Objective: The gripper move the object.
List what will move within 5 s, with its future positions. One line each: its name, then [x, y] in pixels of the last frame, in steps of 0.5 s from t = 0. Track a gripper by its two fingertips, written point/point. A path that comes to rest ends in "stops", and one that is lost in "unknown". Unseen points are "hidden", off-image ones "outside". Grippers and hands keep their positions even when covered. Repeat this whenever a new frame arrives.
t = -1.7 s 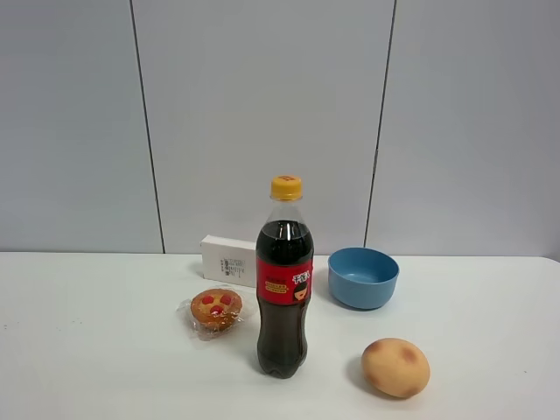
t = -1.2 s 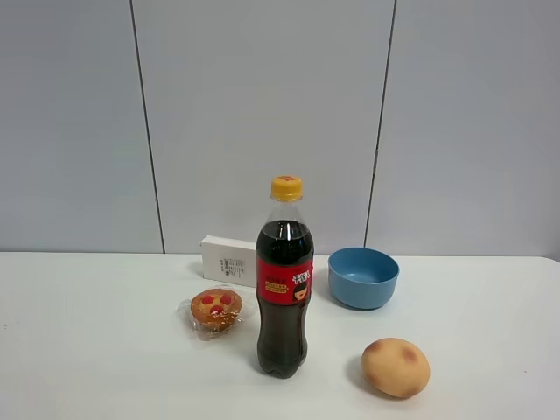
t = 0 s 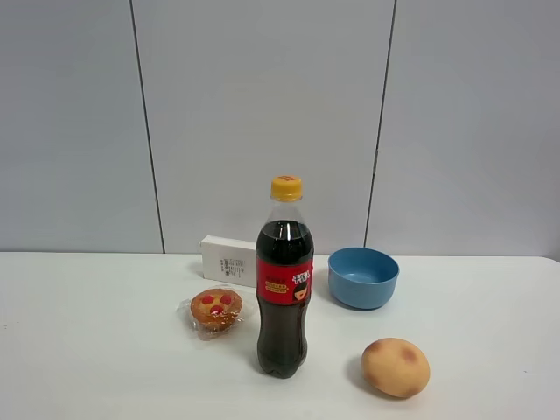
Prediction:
black robot gripper: outside outside [122, 95]/[114, 56] [168, 118]/[165, 79] [213, 155]/[223, 116] [212, 194]/[238, 152] [220, 218]/[244, 177] [229, 241]/[250, 203] [233, 260]/[252, 222] [234, 271]/[252, 233] [236, 277]/[253, 239]

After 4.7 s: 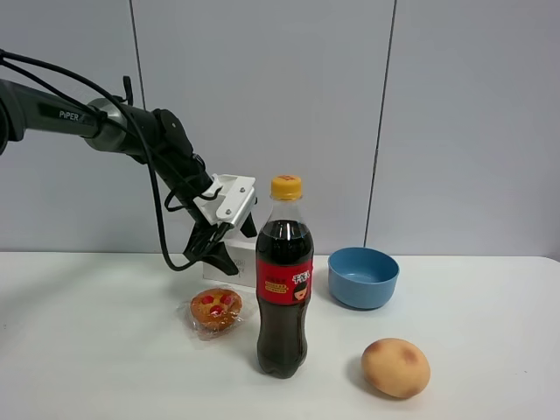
white cardboard box: [242, 263] [242, 263] [244, 263] [244, 247] [241, 219] [222, 141] [195, 9] hidden [113, 24] [160, 143] [207, 263]
black robot gripper: [234, 274]/[252, 236] [238, 279]/[254, 241] [242, 275]/[249, 254] [243, 256]/[247, 242] [241, 227]/[244, 214] [224, 151]/[227, 142] [203, 22]/[208, 15] outside outside outside [224, 333]/[230, 311]

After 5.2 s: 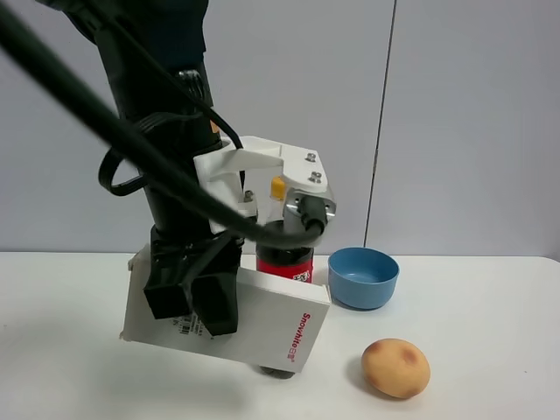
white cardboard box: [226, 311] [218, 313] [208, 321] [231, 335] [254, 348] [255, 359] [253, 369] [253, 377] [256, 384] [258, 388] [261, 391]
black robot gripper: [224, 333]/[230, 311] [213, 347]/[225, 321] [179, 374]/[216, 339] [159, 398]/[232, 355] [178, 414]/[253, 369] [194, 418]/[255, 380] [202, 418]/[252, 389] [209, 418]/[253, 396] [214, 418]/[256, 403] [217, 418]/[259, 406] [218, 418]/[261, 407]

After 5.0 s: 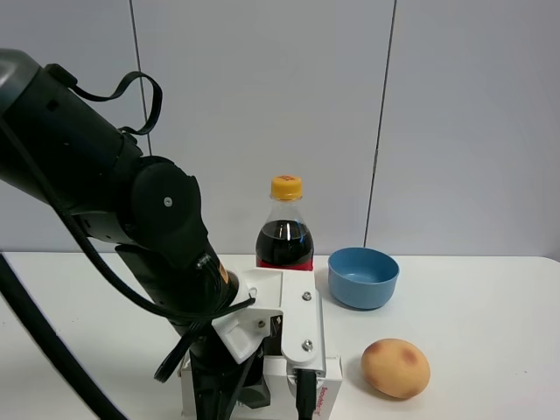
black robot gripper: [218, 418]/[261, 407] [218, 418]/[261, 407] [219, 418]/[263, 409] [213, 418]/[259, 410] [180, 385]/[228, 373] [82, 234]/[86, 230] [23, 144]/[0, 144] outside outside outside outside

